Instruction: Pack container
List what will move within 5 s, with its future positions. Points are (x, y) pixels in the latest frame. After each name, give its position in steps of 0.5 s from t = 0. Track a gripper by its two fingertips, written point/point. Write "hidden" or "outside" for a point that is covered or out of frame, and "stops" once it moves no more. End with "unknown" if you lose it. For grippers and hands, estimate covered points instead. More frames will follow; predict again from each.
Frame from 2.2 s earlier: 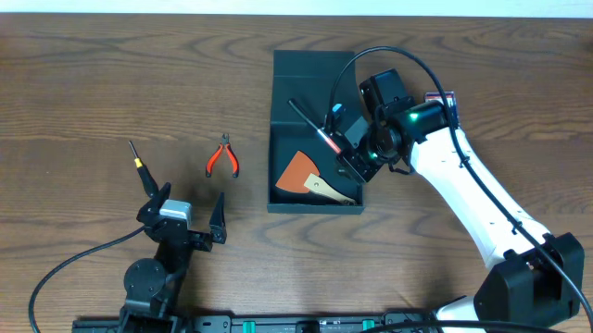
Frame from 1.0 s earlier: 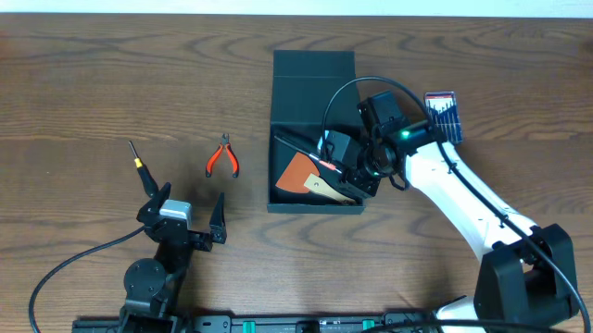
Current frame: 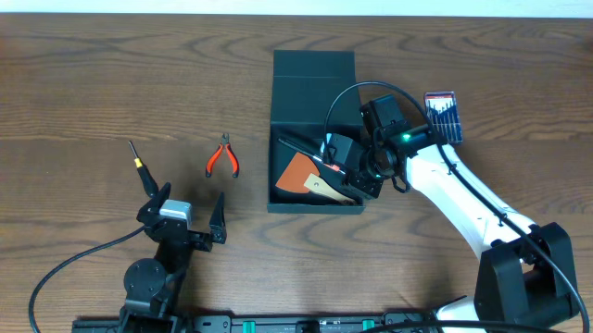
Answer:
robot's right gripper: (343, 189)/(350, 169) (342, 189)/(350, 170) (337, 196)/(351, 164) (331, 187)/(350, 153) (323, 149)/(353, 127) (349, 126)/(388, 113) (401, 121)/(446, 119) (448, 122)/(494, 129) (444, 127)/(487, 132) (448, 98)/(490, 103) (439, 101)/(481, 101)

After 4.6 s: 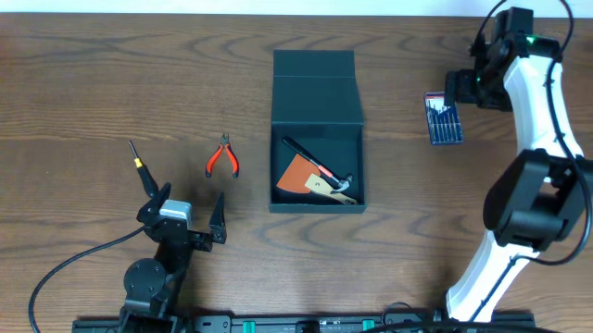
robot's right gripper: (446, 101)/(487, 104) (439, 102)/(480, 103) (431, 119)/(471, 120) (428, 124)/(468, 124) (430, 119)/(468, 119) (427, 107)/(465, 106) (421, 113)/(459, 111) (420, 121)/(457, 119) (421, 121)/(458, 120) (421, 122)/(454, 121) (422, 124)/(452, 122)

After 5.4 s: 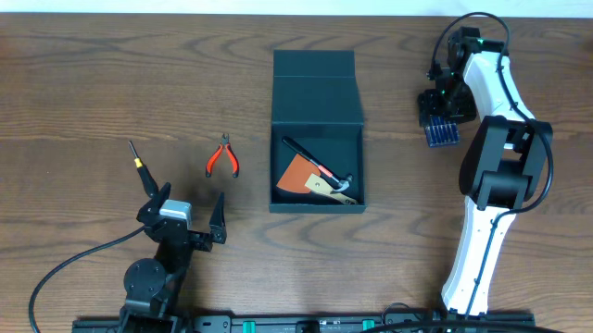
blue precision screwdriver set case: (438, 120) (438, 120) (438, 120) (438, 120) (438, 120) (439, 119) (441, 113) (443, 106) (445, 92) (424, 80) (395, 71)
robot's right gripper: (423, 124)/(451, 123) (423, 124)/(451, 123) (425, 125)/(449, 124) (425, 125)/(449, 124) (426, 125)/(449, 124) (426, 125)/(449, 124) (428, 118)/(451, 117) (430, 112)/(454, 111) (430, 95)/(454, 93) (408, 84)/(433, 79) (378, 80)/(403, 72)

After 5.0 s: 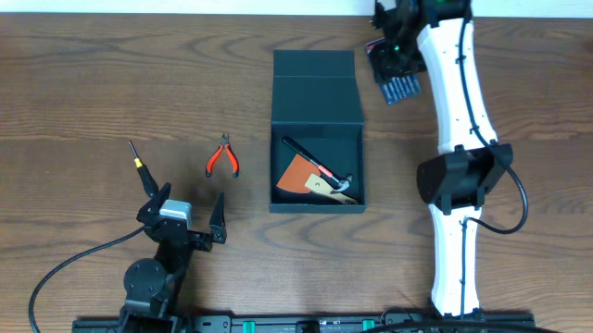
blue precision screwdriver set case: (393, 70) (355, 84) (336, 94) (319, 103) (312, 109) (309, 118) (308, 128) (317, 138) (323, 151) (320, 149) (320, 155)
robot's right gripper: (375, 81)/(400, 73) (342, 96)/(365, 84) (317, 113)/(338, 98) (307, 118)/(325, 102) (306, 125)/(322, 107) (305, 132)/(320, 115) (302, 149)/(317, 133) (313, 155)/(328, 136) (318, 168)/(332, 150) (315, 160)/(327, 141) (316, 170)/(328, 151)

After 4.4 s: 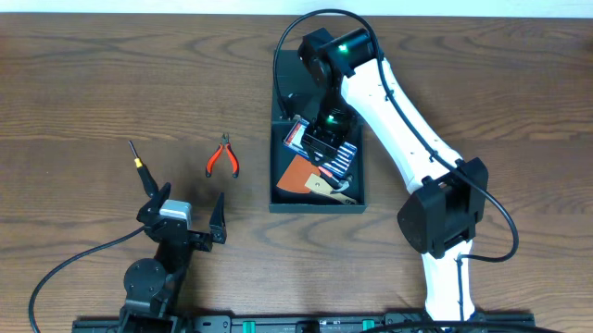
blue precision screwdriver set case: (321, 147) (320, 153) (319, 159) (317, 159) (314, 157) (315, 162) (315, 162) (313, 161) (312, 160) (311, 161) (311, 155)
robot's right gripper: (316, 163)/(329, 143) (315, 165)/(327, 146) (318, 181)/(330, 163) (312, 173)/(323, 155) (310, 170)/(321, 152) (310, 176)/(322, 158) (310, 176)/(322, 158) (309, 174)/(320, 156) (308, 174)/(321, 154) (305, 174)/(320, 151) (297, 147)/(317, 122)

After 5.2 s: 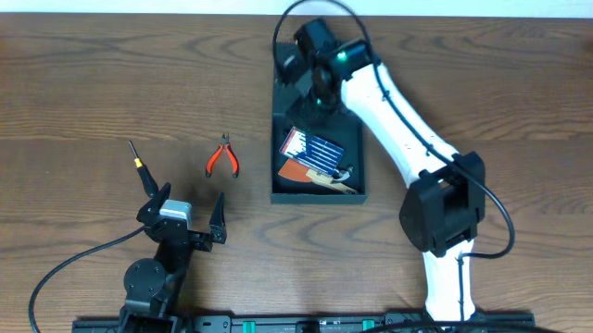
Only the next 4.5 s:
robot's left gripper: (174, 185)/(222, 195) (174, 185)/(222, 195) (174, 185)/(222, 195) (174, 185)/(222, 195) (173, 185)/(222, 195) (166, 189)/(215, 195) (157, 138)/(212, 141) (162, 146)/(212, 144) (173, 156)/(218, 159) (191, 164)/(230, 173)
robot's right gripper: (300, 122)/(326, 97) (344, 79)/(389, 64) (444, 77)/(493, 84) stops

